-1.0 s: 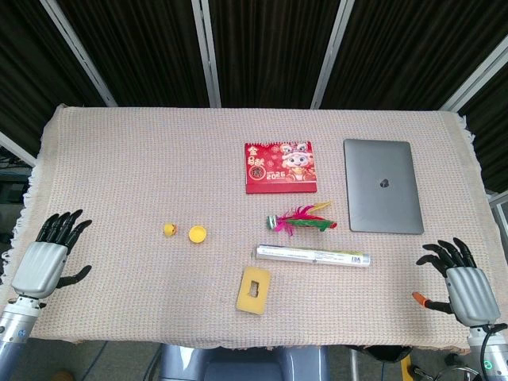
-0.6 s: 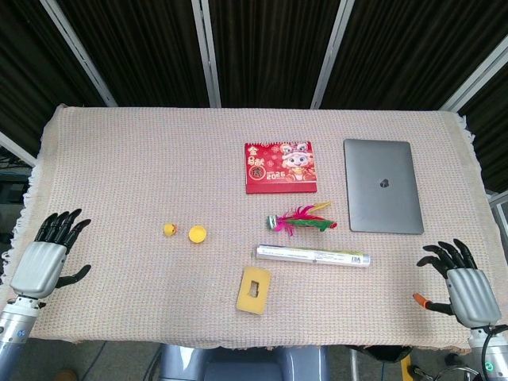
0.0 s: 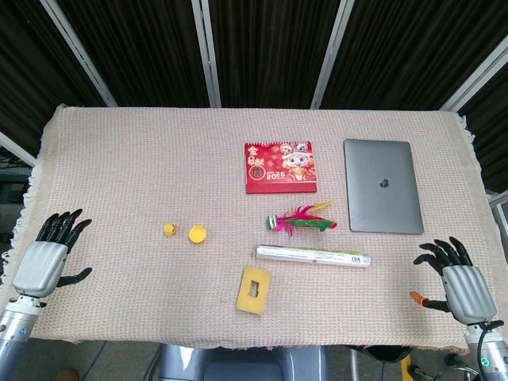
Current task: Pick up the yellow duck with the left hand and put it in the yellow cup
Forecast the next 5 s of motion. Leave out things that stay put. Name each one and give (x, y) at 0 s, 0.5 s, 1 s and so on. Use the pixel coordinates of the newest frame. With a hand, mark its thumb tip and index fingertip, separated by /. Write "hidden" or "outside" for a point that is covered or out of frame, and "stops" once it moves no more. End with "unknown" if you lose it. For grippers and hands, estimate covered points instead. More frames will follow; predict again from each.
left hand: (91, 269)/(91, 221) (88, 269)/(88, 221) (92, 264)/(94, 221) (110, 248)/(113, 213) (134, 247)/(136, 215) (145, 238)/(146, 216) (157, 233)/(158, 214) (171, 234)/(172, 216) (169, 236)/(170, 219) stops

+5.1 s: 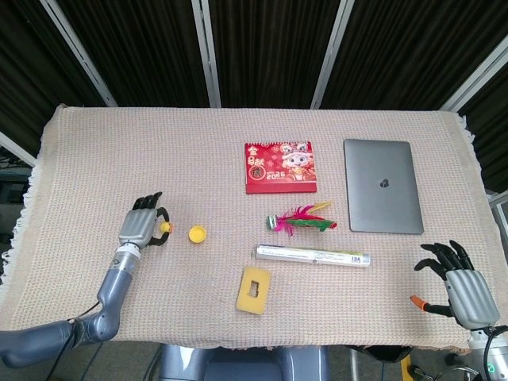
small yellow duck: (166, 227) (169, 218) (184, 217) (194, 227) (190, 231) (195, 231) stops
left hand: (167, 233)/(167, 221) (171, 223)/(171, 212) (186, 223)/(187, 212) (196, 232)/(196, 221) (192, 238)/(192, 226) (196, 236)/(197, 225) (198, 239)/(198, 227) (198, 241)/(198, 227) (182, 248)/(181, 225) (140, 259)/(136, 224) (98, 271)/(91, 222)

